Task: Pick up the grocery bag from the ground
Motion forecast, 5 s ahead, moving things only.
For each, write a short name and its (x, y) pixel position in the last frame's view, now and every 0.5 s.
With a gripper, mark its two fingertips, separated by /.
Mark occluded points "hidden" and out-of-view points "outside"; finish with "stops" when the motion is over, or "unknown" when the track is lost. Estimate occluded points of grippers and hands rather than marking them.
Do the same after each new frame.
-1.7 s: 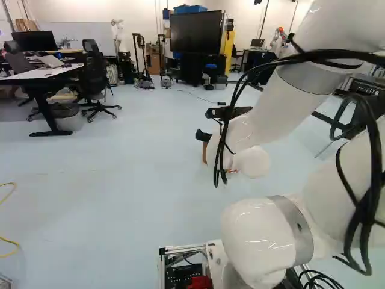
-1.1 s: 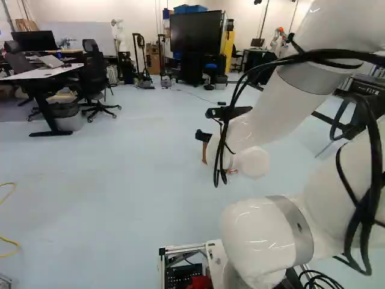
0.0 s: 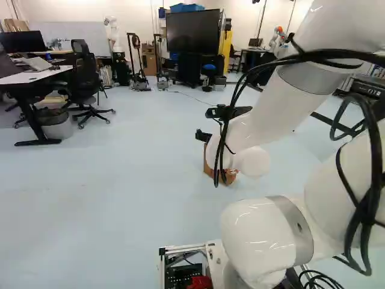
brown grocery bag: (221, 163) (216, 172) (212, 180) (204, 190) (197, 204) (196, 205) stops
robot's right gripper: (198, 132)/(224, 130) (198, 132)/(224, 130) (198, 132)/(224, 130) (198, 132)/(224, 130) (198, 132)/(224, 130) (200, 129)/(225, 129) (199, 130)/(223, 131) (197, 138)/(219, 139) (192, 146)/(213, 146) (189, 156)/(210, 155) (189, 164)/(210, 163)

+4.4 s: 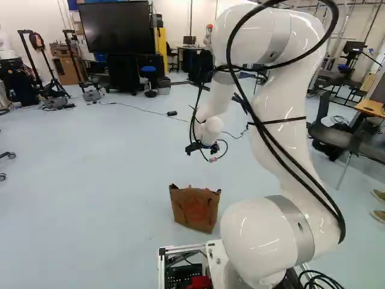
robot's right gripper: (189, 153)/(210, 152) (189, 164)/(210, 162) (189, 169)/(208, 164) (191, 176)/(206, 165) (193, 182)/(203, 167) (196, 190)/(199, 172) (198, 197)/(198, 179) (199, 202)/(198, 185) (198, 206)/(198, 188) (198, 209)/(197, 192) (198, 207)/(197, 198)

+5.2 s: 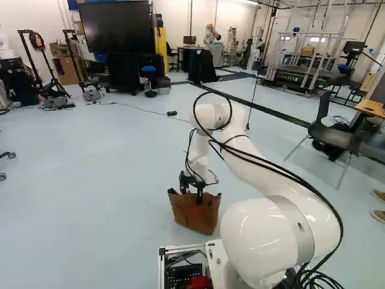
brown grocery bag: (195, 211) (196, 209) (196, 208) (197, 208) (201, 211) (204, 213) (207, 212) (208, 209) (209, 204) (208, 202) (208, 198)
robot's right gripper: (198, 205)/(197, 202) (198, 206)/(198, 206) (198, 202)/(198, 201) (200, 199)/(200, 198) (203, 202)/(203, 201) (209, 207)/(209, 206) (211, 205)/(211, 204) (212, 201)/(212, 200) (212, 197)/(212, 196) (213, 194)/(213, 193) (212, 191)/(213, 190)

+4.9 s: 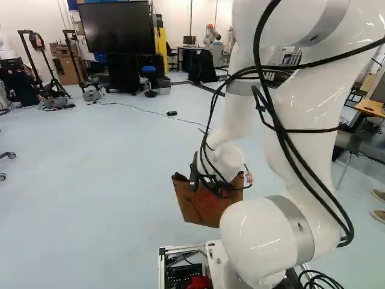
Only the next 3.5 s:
brown grocery bag: (208, 199) (208, 192) (207, 182) (206, 169) (204, 155) (203, 142) (202, 137) (201, 134)
robot's right gripper: (212, 192)/(213, 191) (212, 186)/(212, 185) (211, 177)/(212, 176) (210, 165)/(211, 164) (210, 152)/(211, 151) (210, 142)/(211, 142) (210, 135)/(211, 135) (210, 131)/(211, 131)

